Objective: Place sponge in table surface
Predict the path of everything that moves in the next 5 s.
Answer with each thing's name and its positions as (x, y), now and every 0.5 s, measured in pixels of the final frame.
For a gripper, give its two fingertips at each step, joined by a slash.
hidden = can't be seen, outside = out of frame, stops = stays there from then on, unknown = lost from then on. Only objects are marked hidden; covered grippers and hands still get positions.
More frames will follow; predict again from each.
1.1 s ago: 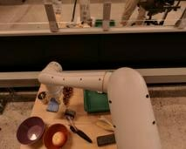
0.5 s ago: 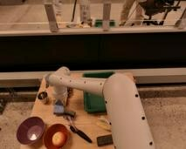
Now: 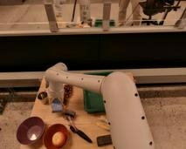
robot gripper: (51, 104)/(63, 104) (48, 102)/(64, 102) (45, 101)/(65, 100) stops

